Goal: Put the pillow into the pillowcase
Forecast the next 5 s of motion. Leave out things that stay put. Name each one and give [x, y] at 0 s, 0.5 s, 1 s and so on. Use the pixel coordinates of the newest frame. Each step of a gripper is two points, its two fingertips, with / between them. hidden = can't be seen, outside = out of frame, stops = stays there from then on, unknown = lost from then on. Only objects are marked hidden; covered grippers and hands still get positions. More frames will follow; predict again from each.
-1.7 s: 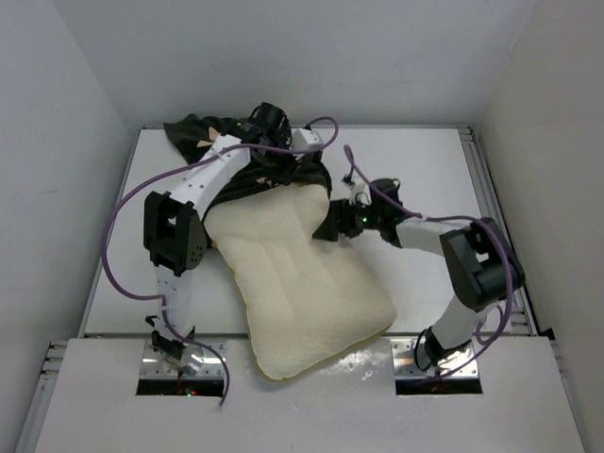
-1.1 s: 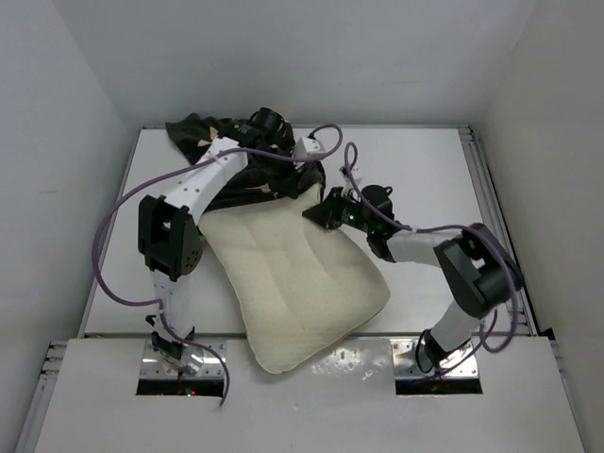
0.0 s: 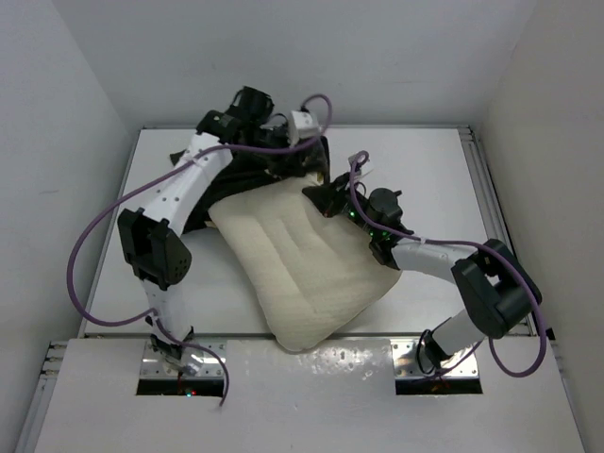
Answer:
cream pillow with yellow edge: [294, 251] [312, 248] [316, 248] [316, 249] [316, 249] [316, 249] [310, 235] [306, 229] stops
black flower-patterned pillowcase: [247, 175] [269, 171] [276, 171] [279, 172] [279, 172] [279, 173] [271, 169] [265, 172] [261, 180] [259, 182] [256, 183]
robot's left gripper: [305, 175]/[305, 175] [314, 218]/[314, 218] [274, 178]/[288, 201] [211, 213]/[227, 222] [188, 193]/[210, 203] [215, 211]/[224, 216] [234, 211]/[234, 211] [256, 232]/[256, 232] [236, 226]/[238, 240] [276, 176]/[284, 196] [298, 173]/[304, 183]
robot's right gripper: [307, 187]/[307, 187] [335, 188]/[335, 188] [348, 187]/[366, 199] [349, 191]/[377, 194] [261, 204]/[290, 187] [252, 228]/[275, 213] [262, 197]/[262, 197] [273, 155]/[273, 155] [263, 194]/[286, 189] [321, 189]/[348, 189] [353, 214]/[379, 220]

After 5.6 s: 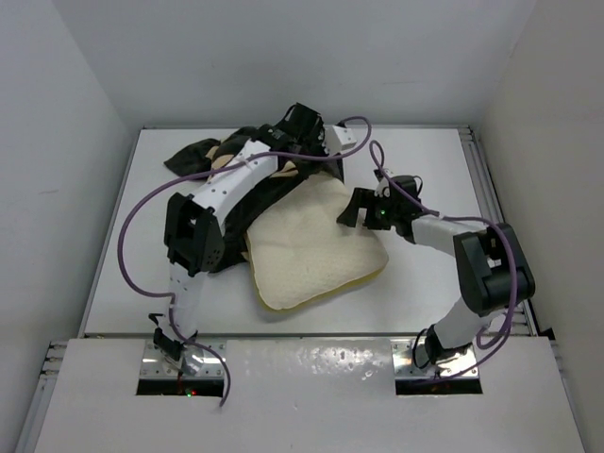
cream pillow with yellow edge: [302, 229] [292, 243] [283, 230] [305, 195] [306, 208] [302, 215] [300, 217] [294, 215] [285, 208] [282, 197] [279, 187]
black flower-patterned pillowcase: [253, 185] [258, 185] [261, 175] [293, 148] [258, 178] [251, 188] [254, 189] [255, 186] [256, 182] [257, 179] [257, 176]
robot's left gripper: [319, 171]/[319, 171] [322, 181]/[322, 181] [324, 185]/[324, 185] [329, 188]/[329, 188] [303, 144]/[303, 144] [285, 133]/[285, 133] [291, 134]/[291, 134] [304, 142]/[304, 142] [308, 174]/[308, 174] [316, 174]/[316, 174] [311, 182]/[311, 182]
robot's right gripper: [340, 218]/[363, 221] [338, 241]/[360, 242] [316, 206]/[316, 206] [337, 159]/[337, 159] [321, 142]/[347, 145] [378, 179]/[401, 177] [380, 238]/[396, 243] [328, 265]/[343, 268] [314, 214]/[314, 214] [306, 181]/[306, 181] [295, 191]/[307, 191]

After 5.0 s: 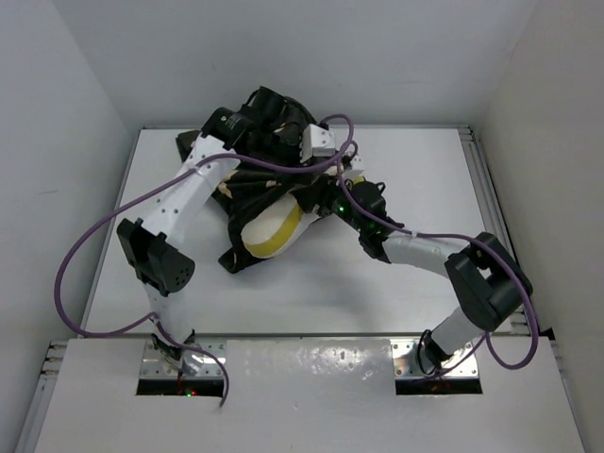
cream pillow with yellow edge: [279, 186] [282, 210] [281, 224] [272, 231] [259, 229] [244, 215] [293, 198] [306, 201] [307, 203] [308, 204] [296, 172]
black flower-patterned pillowcase: [259, 176] [247, 183] [249, 187] [250, 189] [248, 183] [248, 171] [260, 152] [265, 153] [266, 155] [266, 155] [268, 162]
robot's left gripper: [311, 182]/[311, 182] [278, 151]/[278, 151] [275, 158]/[275, 158] [273, 162]/[273, 162] [260, 142]/[260, 142] [247, 125]/[254, 129] [179, 96]/[206, 106] [241, 245]/[249, 254] [244, 253]/[259, 259] [261, 253]/[264, 253] [210, 147]/[210, 147]
robot's right gripper: [295, 192]/[308, 191] [336, 221]/[340, 214] [360, 210]/[378, 202] [338, 221]/[354, 201] [322, 220]/[322, 220] [294, 160]/[294, 160] [328, 115]/[328, 115] [345, 137]/[345, 137] [350, 142]/[350, 142] [351, 146]/[351, 146] [394, 114]/[394, 114]

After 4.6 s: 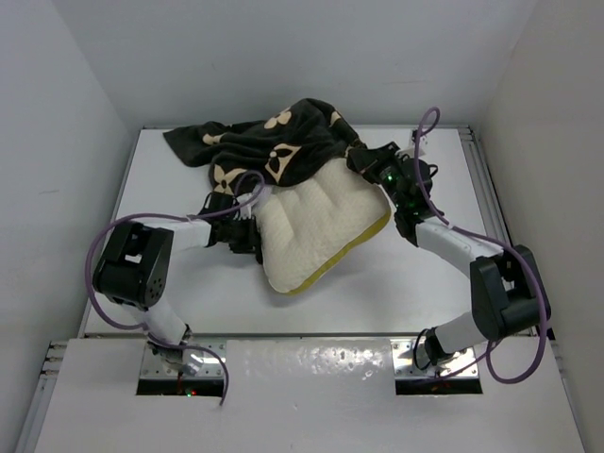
cream pillow with yellow edge: [309, 205] [291, 159] [275, 117] [283, 104] [270, 95] [273, 90] [278, 106] [280, 119] [276, 140] [269, 166] [266, 51]
black flower-patterned pillowcase: [266, 156] [269, 165] [273, 169] [285, 132] [267, 112] [273, 103] [279, 112] [282, 120] [280, 137] [277, 147] [269, 30]
robot's left gripper: [264, 251]/[264, 251] [172, 118]/[172, 118] [155, 85]/[155, 85] [128, 16]/[128, 16] [100, 11]/[100, 11] [99, 12]/[99, 12] [95, 6]/[95, 6] [99, 22]/[99, 22] [117, 58]/[117, 58] [176, 211]/[176, 211] [132, 49]/[132, 49]
robot's right gripper: [352, 150]/[352, 150] [408, 92]/[408, 92] [398, 85]/[398, 85] outside [427, 8]/[427, 8] outside outside [459, 4]/[459, 4] [463, 62]/[463, 62] [371, 202]/[371, 202] [443, 21]/[443, 21]

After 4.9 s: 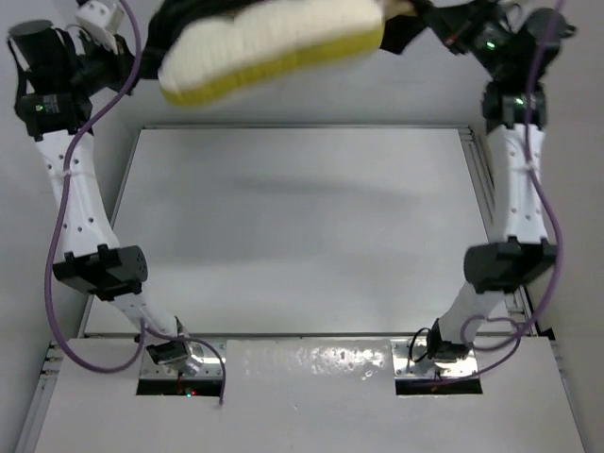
cream pillow with yellow edge: [272, 38] [243, 109] [214, 188] [237, 175] [259, 182] [261, 212] [260, 222] [261, 221] [279, 193] [287, 174] [283, 170]
black flower-patterned pillowcase: [274, 11] [247, 113] [228, 194] [268, 183] [293, 185] [290, 207] [289, 211] [289, 210] [294, 185] [285, 172] [283, 171]
robot's left gripper: [142, 63]/[142, 63] [141, 82]/[141, 82] [115, 61]/[115, 61] [175, 65]/[175, 65] [203, 81]/[203, 81] [180, 132]/[180, 132] [149, 167]/[149, 167] [144, 191]/[144, 191] [164, 197]/[164, 197] [186, 204]/[186, 204] [170, 198]/[172, 200]
robot's right gripper: [425, 11]/[425, 11] [450, 61]/[450, 61] [466, 46]/[466, 46] [318, 155]/[322, 156] [308, 156]/[331, 150] [309, 171]/[336, 163] [204, 237]/[226, 213] [194, 268]/[213, 240] [246, 221]/[246, 221] [298, 189]/[298, 189] [281, 194]/[281, 194]

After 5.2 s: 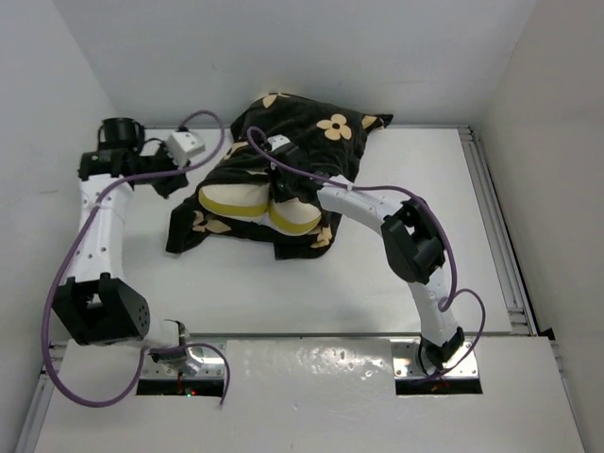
cream pillow with yellow edge: [281, 170] [281, 170] [282, 170] [284, 170] [282, 176] [274, 188] [270, 196] [270, 197] [270, 198] [275, 178] [266, 135]
black flower-patterned pillowcase: [282, 171] [282, 171] [283, 171] [284, 174] [280, 183] [274, 190] [271, 194] [271, 195] [269, 197] [271, 187] [269, 144]
robot's left gripper: [189, 183]/[189, 183] [234, 224]/[237, 234] [231, 223]/[236, 233] [237, 215]/[237, 215] [241, 220]/[241, 220] [238, 226]/[238, 226] [223, 261]/[223, 261] [223, 261]/[223, 261] [219, 254]/[219, 254] [220, 209]/[226, 244] [186, 173]/[208, 205]
robot's right gripper: [275, 190]/[275, 190] [276, 187]/[276, 187] [277, 188]/[277, 188] [279, 178]/[279, 178] [263, 193]/[263, 193] [261, 225]/[281, 215] [289, 234]/[291, 232] [239, 267]/[247, 257] [245, 279]/[245, 279] [257, 211]/[257, 211] [273, 131]/[273, 131]

